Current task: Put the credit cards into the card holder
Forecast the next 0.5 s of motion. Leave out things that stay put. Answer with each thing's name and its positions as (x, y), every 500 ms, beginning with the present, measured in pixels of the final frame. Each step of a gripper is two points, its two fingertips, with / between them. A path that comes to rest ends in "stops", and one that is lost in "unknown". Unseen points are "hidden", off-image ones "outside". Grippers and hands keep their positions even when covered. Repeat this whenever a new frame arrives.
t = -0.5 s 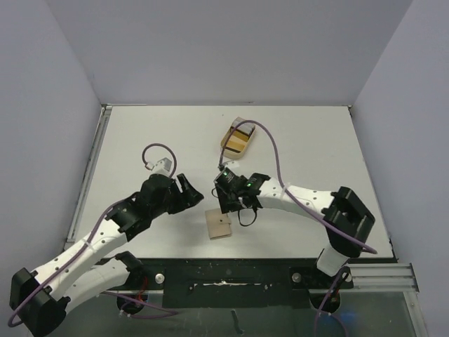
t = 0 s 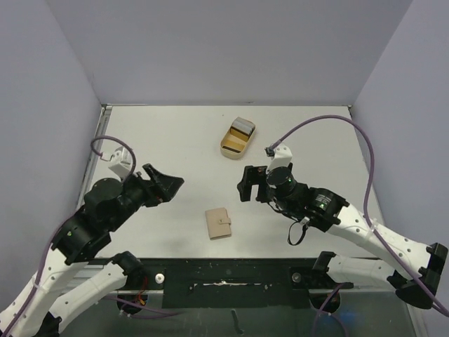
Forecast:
robot's left gripper: (167, 182)/(181, 179) (160, 191)/(174, 189)
robot's right gripper: (239, 186)/(264, 183) (251, 186)/(275, 186)

